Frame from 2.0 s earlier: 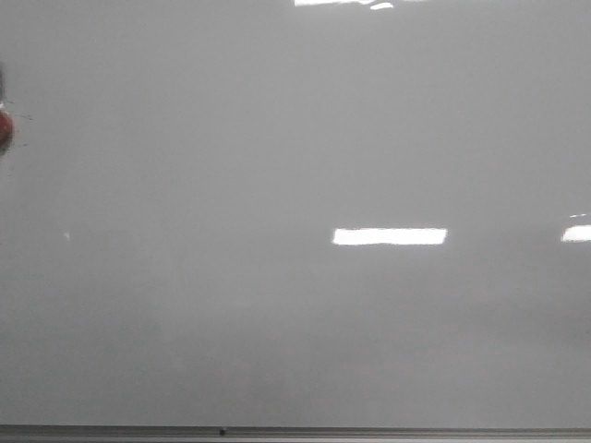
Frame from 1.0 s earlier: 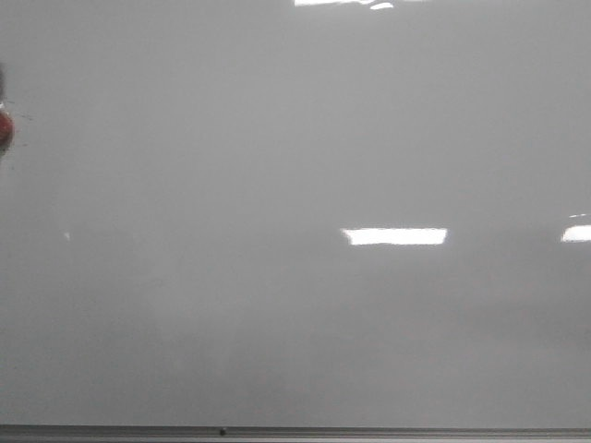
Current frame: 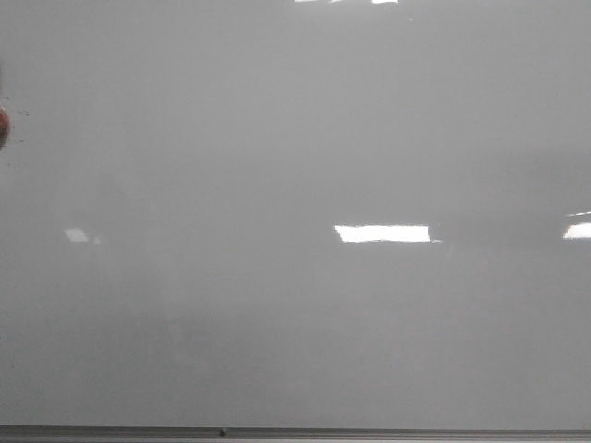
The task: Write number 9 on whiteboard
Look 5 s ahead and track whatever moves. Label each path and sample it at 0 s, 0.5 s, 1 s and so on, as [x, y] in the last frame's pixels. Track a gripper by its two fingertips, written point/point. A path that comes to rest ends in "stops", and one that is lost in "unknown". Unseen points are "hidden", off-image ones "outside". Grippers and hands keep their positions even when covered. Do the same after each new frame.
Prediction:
whiteboard marker with red magnet: [2, 129] [2, 129] [2, 129] [2, 129] hidden hidden [8, 117] [117, 63] [213, 88] stops
left gripper: outside outside outside outside [27, 163]/[16, 138] [19, 168]/[26, 136] [13, 173]/[31, 123] [109, 138]/[115, 115] [174, 197]/[189, 167] [178, 200]/[194, 169] [179, 200]/[195, 170]
right gripper: outside outside outside outside outside outside outside outside outside [231, 66]/[275, 98] [239, 76]/[279, 104]

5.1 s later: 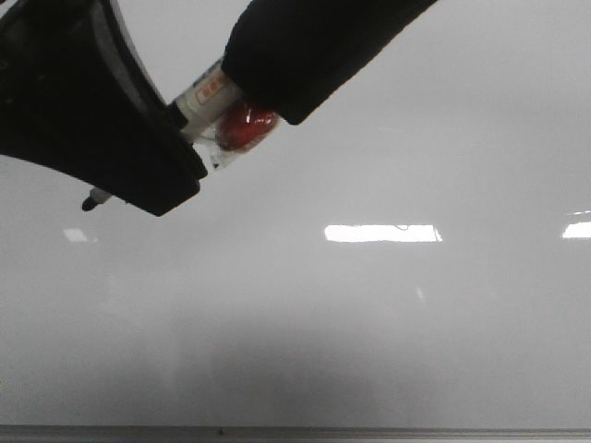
whiteboard marker with red magnet: [216, 90] [305, 102] [349, 49] [332, 42] [310, 76] [297, 113] [317, 70] [313, 225] [218, 105] [86, 92] [58, 61]
left gripper: [179, 199]/[195, 170] [150, 192]/[165, 156] outside outside outside outside outside outside outside [8, 200]/[24, 88] [43, 155]/[46, 97]
right gripper: [244, 81]/[282, 107] [330, 95]/[361, 118] [370, 47]/[390, 67] [348, 40]/[361, 55] [323, 73]/[335, 86] [309, 108]/[322, 122] [329, 66]/[342, 80] [327, 221]/[343, 235] [241, 99]/[268, 123] [120, 84]/[172, 110] [83, 67]/[140, 93]

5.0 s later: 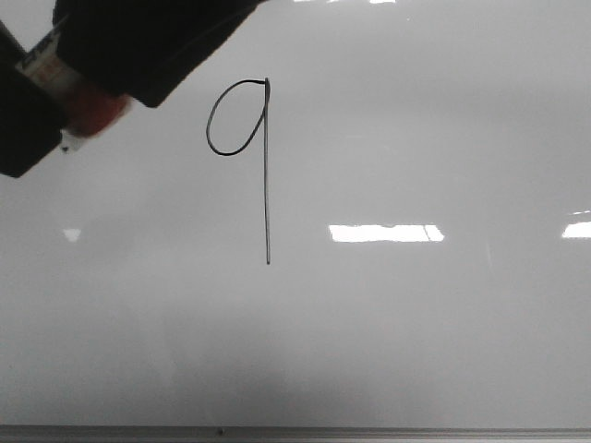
whiteboard marker with red magnet: [58, 61] [61, 63] [70, 50] hidden hidden hidden [3, 145] [3, 146] [2, 152] hidden [2, 157]
left gripper: [43, 155]/[46, 97] [43, 155]/[48, 100] [44, 150]/[57, 109] outside outside outside [8, 175]/[28, 137] [9, 175]/[29, 138] [14, 174]/[29, 138] [30, 170]/[27, 134] outside

